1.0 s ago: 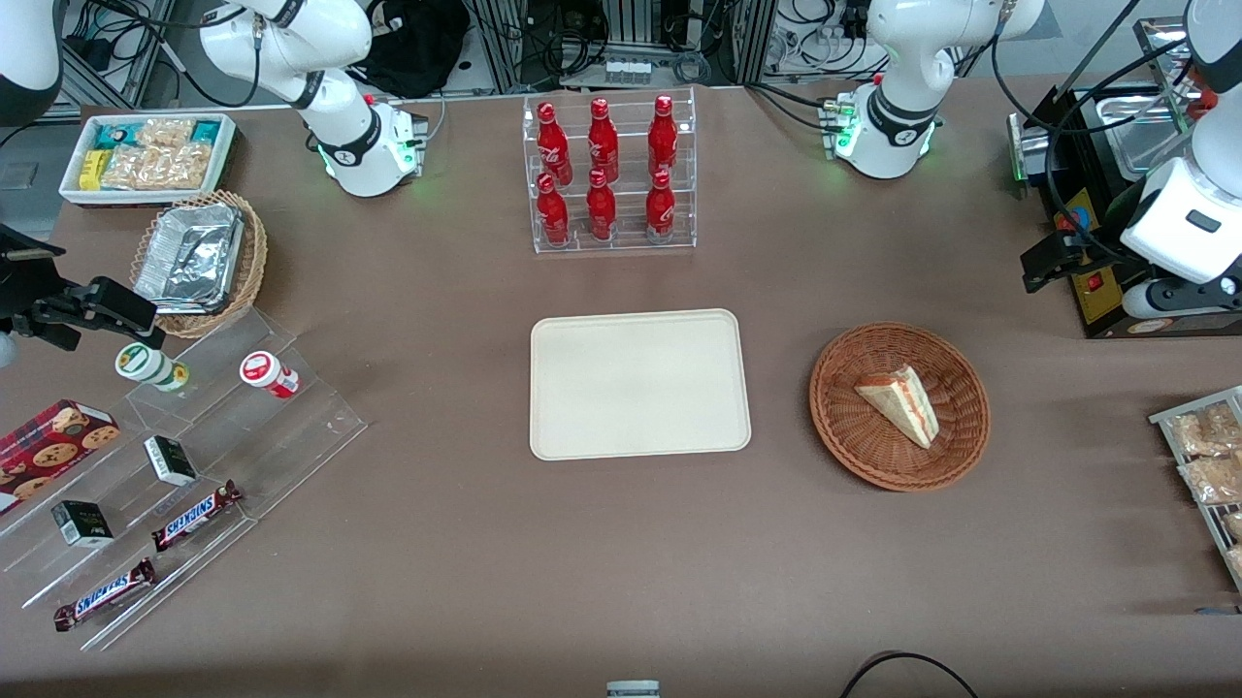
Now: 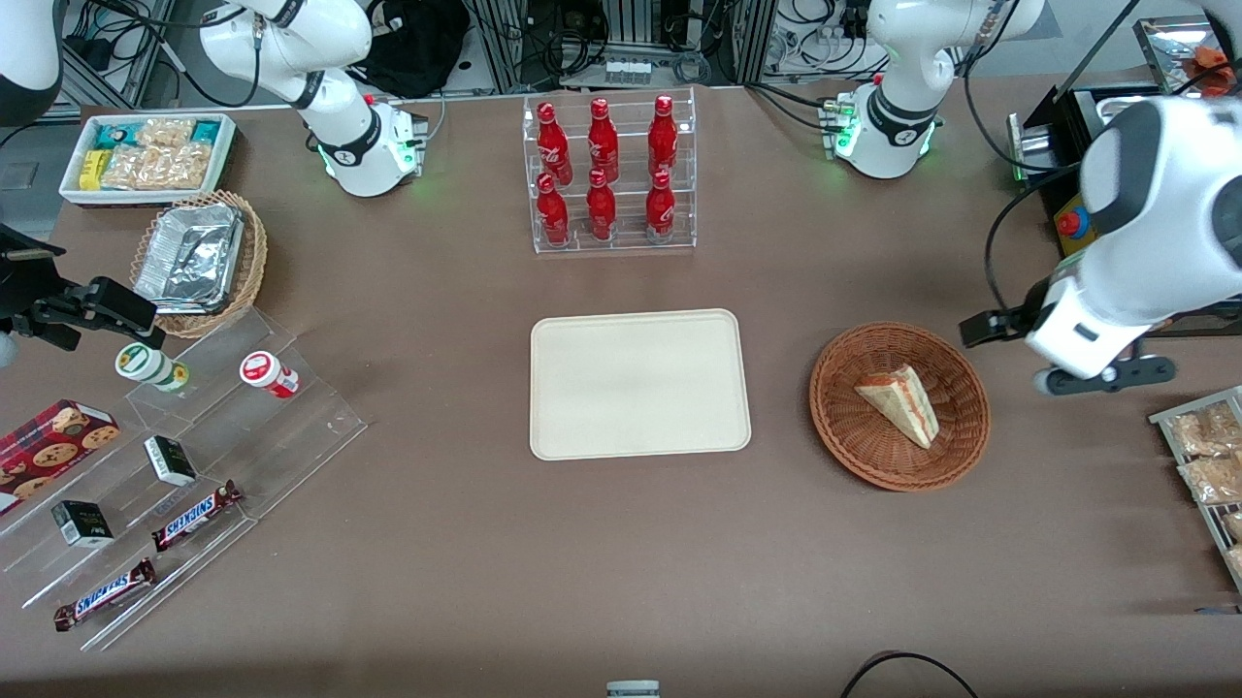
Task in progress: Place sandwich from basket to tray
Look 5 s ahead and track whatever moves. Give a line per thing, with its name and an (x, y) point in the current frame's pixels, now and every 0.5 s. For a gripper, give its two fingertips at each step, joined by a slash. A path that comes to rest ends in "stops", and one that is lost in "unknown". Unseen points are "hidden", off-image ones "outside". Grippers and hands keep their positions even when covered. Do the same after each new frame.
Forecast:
triangular sandwich: (900, 403) (900, 403) (900, 403) (902, 406) (905, 408) (930, 384) (823, 387) (712, 388) (653, 384) (644, 381) (639, 380)
gripper: (971, 340)/(1039, 330) (920, 387)/(968, 358) (892, 385)/(932, 353) (882, 396)/(920, 366) (888, 396)/(906, 380) (924, 366)/(933, 359) (812, 357)/(821, 354) (693, 362)/(702, 360) (642, 356)/(650, 356) (640, 357)/(648, 357) (624, 357)/(658, 357)

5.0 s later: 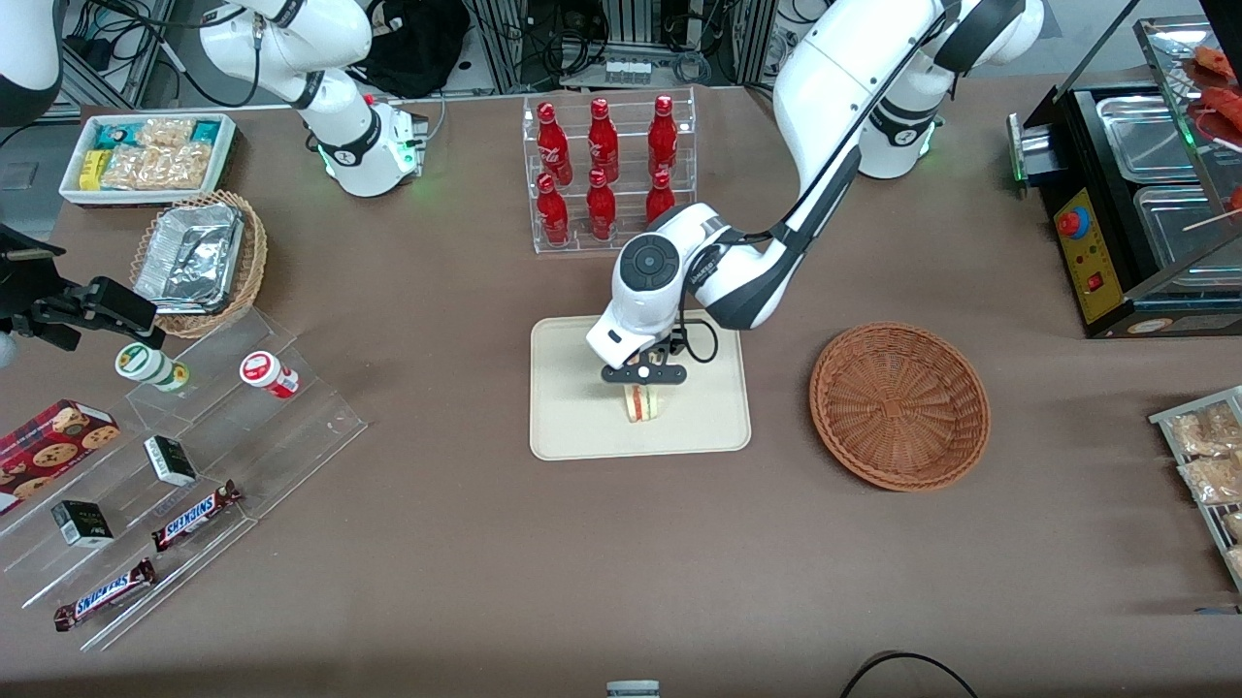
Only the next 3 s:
gripper: (625, 357)/(656, 357) (648, 355)/(705, 346) (795, 328)/(861, 308) (938, 286)/(1012, 273) (1001, 275)/(1076, 260) (1043, 271)/(1123, 261) (1045, 270)/(1126, 266)

